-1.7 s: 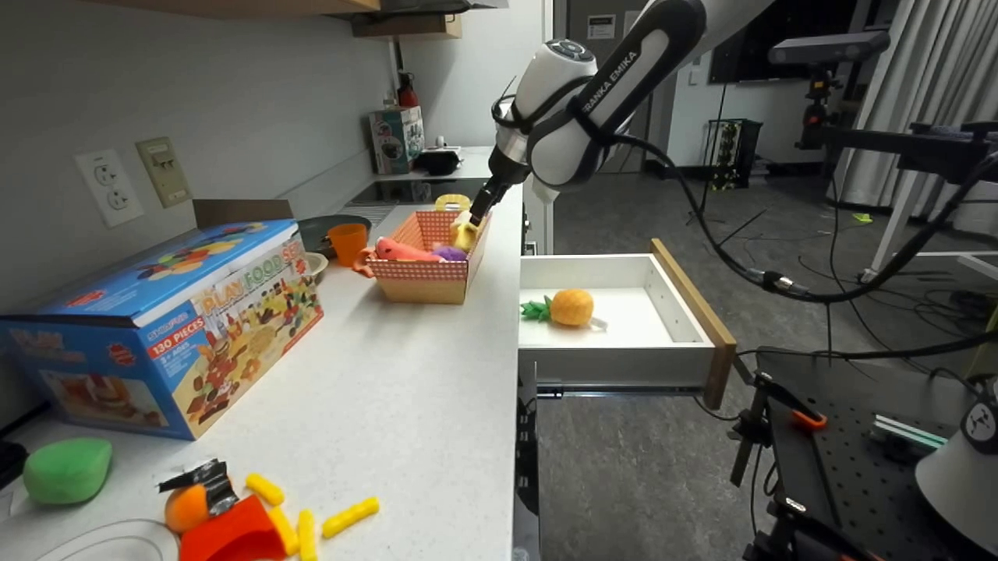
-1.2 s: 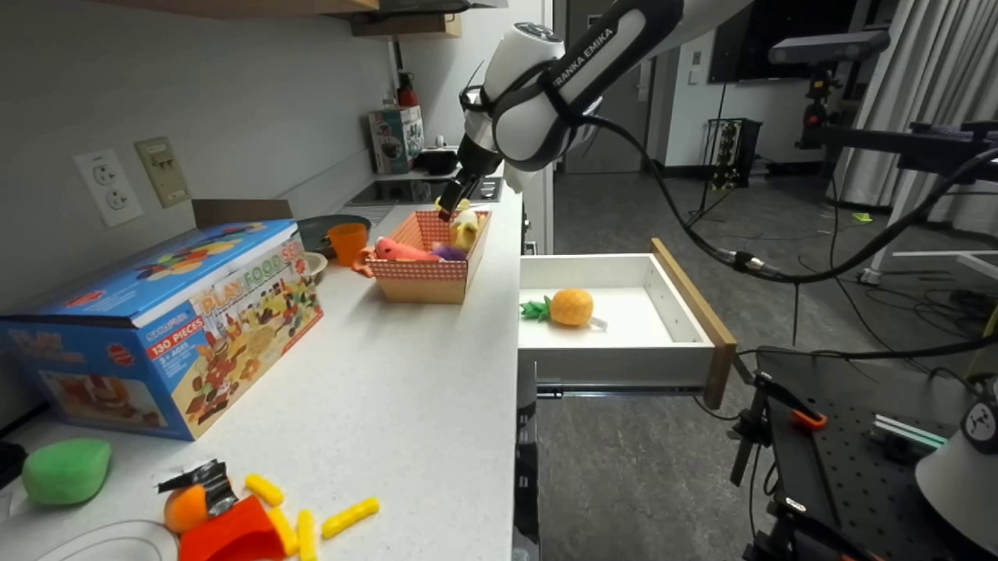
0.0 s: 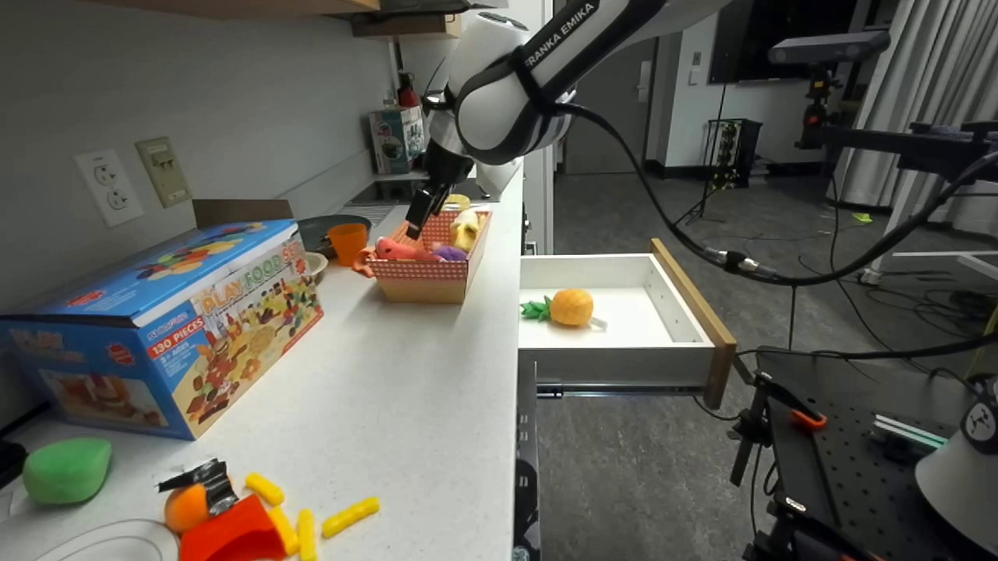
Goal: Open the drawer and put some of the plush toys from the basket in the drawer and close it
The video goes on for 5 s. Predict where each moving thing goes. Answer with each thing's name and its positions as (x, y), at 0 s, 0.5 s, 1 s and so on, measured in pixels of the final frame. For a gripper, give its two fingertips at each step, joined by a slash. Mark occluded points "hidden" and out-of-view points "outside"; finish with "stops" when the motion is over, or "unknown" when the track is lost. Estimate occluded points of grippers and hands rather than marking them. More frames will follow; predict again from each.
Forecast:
watermelon slice plush: (405, 256) (405, 256) (407, 254) (408, 252) (413, 242) (452, 220) (507, 236) (526, 243) (533, 234) (556, 239) (553, 262)
red checkered basket: (429, 257) (429, 257) (429, 257) (429, 256) (429, 256) (444, 251) (478, 240) (494, 239) stops
small orange plush fruit: hidden hidden hidden hidden hidden (423, 252) hidden (633, 316) (612, 318) stops
yellow banana plush: (465, 232) (465, 232) (465, 231) (466, 230) (466, 229) (466, 229) hidden (522, 238) stops
gripper: (432, 212)/(413, 235) (424, 230)/(406, 252) (420, 232)/(401, 254) (419, 254)/(406, 268) (410, 243)/(407, 246) (452, 216)/(450, 218) (514, 239)/(512, 242) (526, 245)/(523, 247) (527, 234)/(525, 236) (560, 231)/(558, 234) (552, 245)/(538, 260)

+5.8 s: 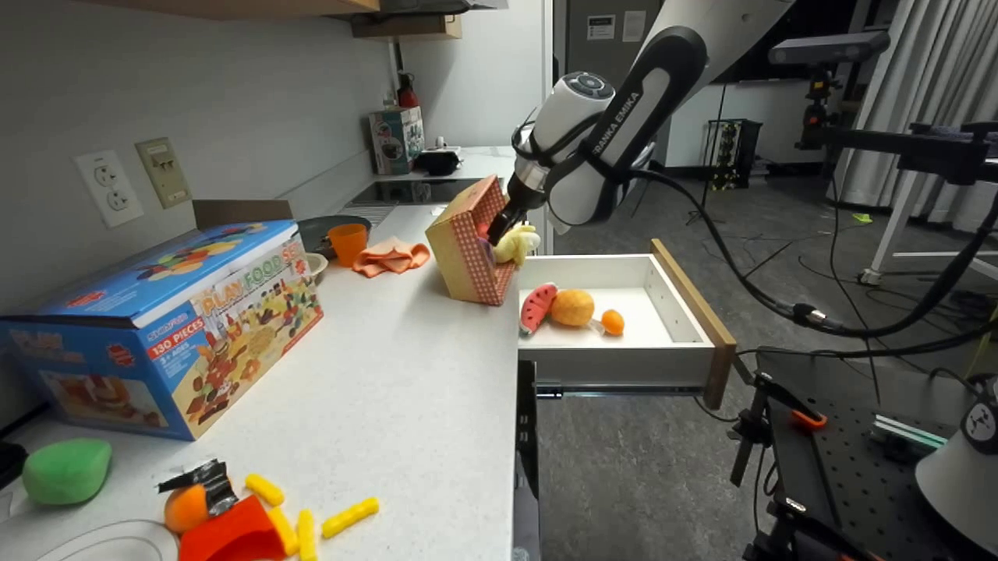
gripper: (515, 218)/(493, 241) (475, 176)/(450, 201) (459, 163)/(433, 188) (459, 161)/(433, 185) (513, 152)/(488, 175) (590, 194)/(572, 219) (611, 219)/(595, 244) (623, 214)/(609, 242) (667, 226)/(660, 257) (699, 250)/(699, 281) (712, 264)/(716, 292)

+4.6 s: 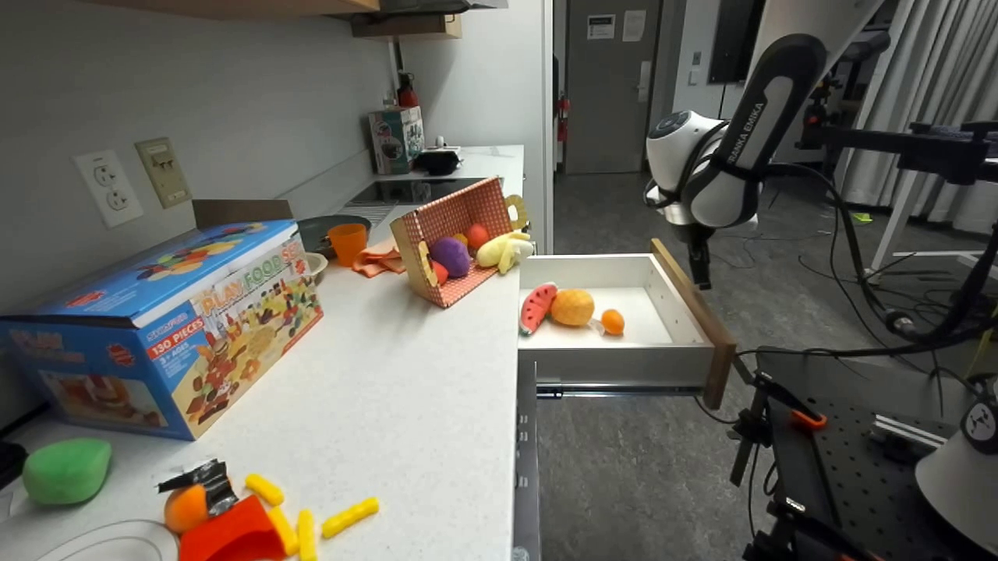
white drawer with wooden front: (619, 318) (618, 318) (616, 318) (616, 318) (616, 318) (616, 318) (611, 318) (591, 318) (558, 318) (523, 318) (498, 318)
pineapple plush: (561, 309) (560, 309) (558, 309) (558, 309) (558, 309) (558, 309) (554, 309) (535, 309) hidden hidden hidden
small orange plush fruit: (613, 323) (611, 323) (610, 323) (610, 323) (610, 323) (610, 323) (604, 323) (584, 323) (551, 323) (532, 323) hidden
gripper: (702, 255)/(704, 285) (712, 265)/(716, 294) (699, 271)/(705, 298) (691, 269)/(696, 297) (686, 266)/(691, 294) (696, 269)/(702, 296) (710, 283)/(717, 308) (678, 292)/(686, 311) (635, 289)/(644, 308) (595, 285)/(603, 304) (564, 282)/(569, 301)

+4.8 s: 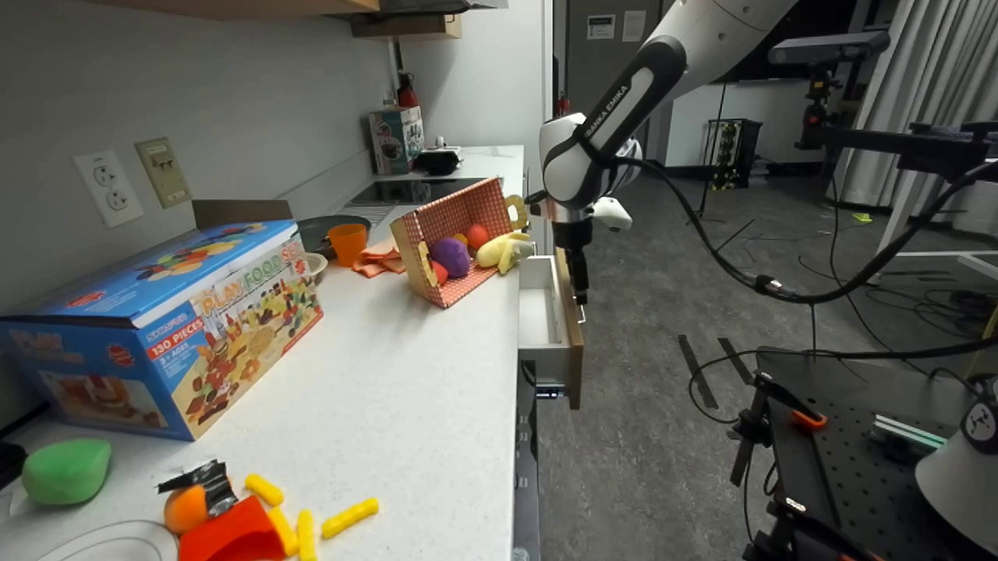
white drawer with wooden front: (504, 318) (493, 318) (493, 318) (493, 318) (493, 318) (490, 318) (472, 318) (461, 318) (455, 318) stops
gripper: (576, 282)/(582, 302) (543, 284)/(546, 302) (564, 282)/(567, 300) (599, 286)/(604, 305) (575, 291)/(577, 309) (568, 295)/(567, 312) (555, 292)/(550, 309) (536, 287)/(526, 301) (559, 282)/(551, 298) (605, 267)/(604, 288) (647, 255)/(652, 281)

